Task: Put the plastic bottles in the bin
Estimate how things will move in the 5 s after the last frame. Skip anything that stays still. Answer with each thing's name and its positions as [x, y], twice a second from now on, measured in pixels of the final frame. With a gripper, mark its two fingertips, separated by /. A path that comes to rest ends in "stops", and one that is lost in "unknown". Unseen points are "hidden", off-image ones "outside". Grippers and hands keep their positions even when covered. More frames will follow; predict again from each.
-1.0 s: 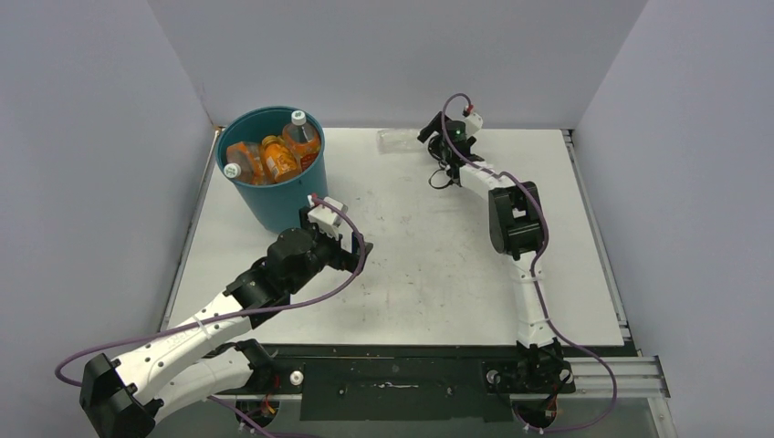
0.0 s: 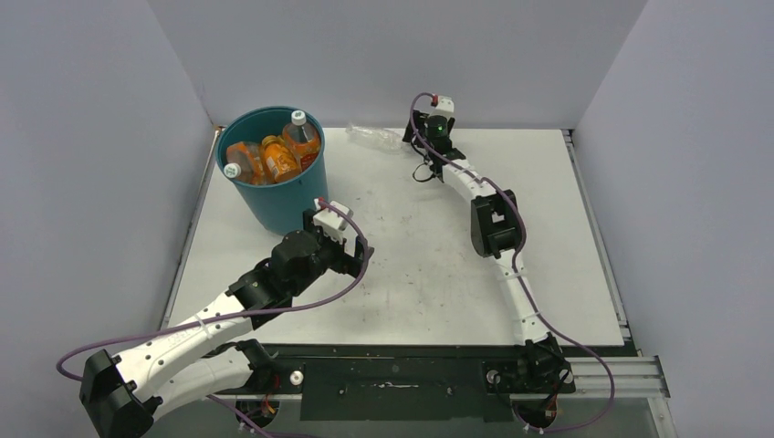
clear plastic bottle: [376, 137] [376, 138] [374, 137] [373, 137] [380, 140] [397, 145] [417, 183] [422, 215] [413, 218] [368, 180] [269, 122]
robot's left gripper: [340, 230]/[373, 248] [341, 230]/[374, 249] [341, 230]/[374, 249] [341, 230]/[374, 249] [341, 230]/[374, 249] [328, 213]/[363, 235] [350, 211]/[369, 258] [418, 241]/[406, 278] [437, 212]/[430, 250] [432, 207]/[433, 225] [263, 111]/[287, 116]
robot's right gripper: [408, 129]/[431, 133] [398, 147]/[423, 150] [386, 150]/[409, 149] [379, 156]/[401, 150] [385, 160]/[393, 157] [404, 168]/[414, 166] [444, 218]/[456, 214] [451, 253]/[462, 247] [453, 259]/[463, 253] [443, 260]/[469, 243] [479, 231]/[505, 219]

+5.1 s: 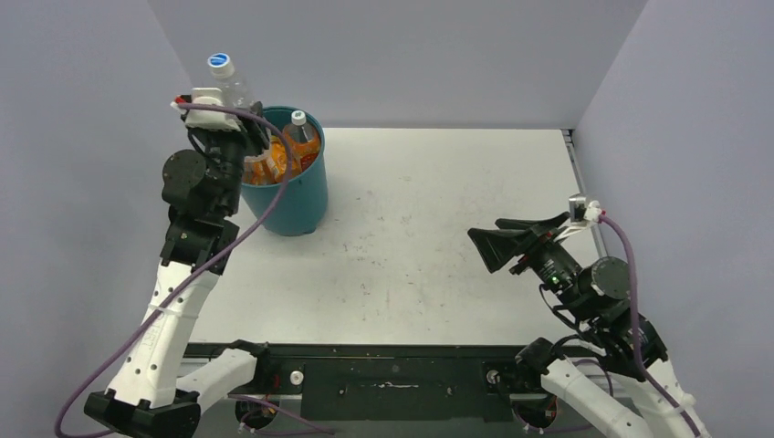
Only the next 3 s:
clear plastic bottle: [242, 109] [251, 108] [268, 112] [279, 125] [292, 142] [296, 148] [296, 148]
robot's left gripper: [235, 101]/[259, 102] [251, 110]/[269, 107] [253, 102]/[287, 102] [238, 93]/[284, 92] [235, 96]/[283, 94] [274, 106]/[320, 111] [341, 184]/[378, 195]
robot's right gripper: [470, 228]/[496, 219] [450, 236]/[473, 230] [447, 235]/[471, 229] [450, 237]/[474, 230] [451, 237]/[474, 231] [450, 237]/[473, 232] [475, 238]/[503, 240]

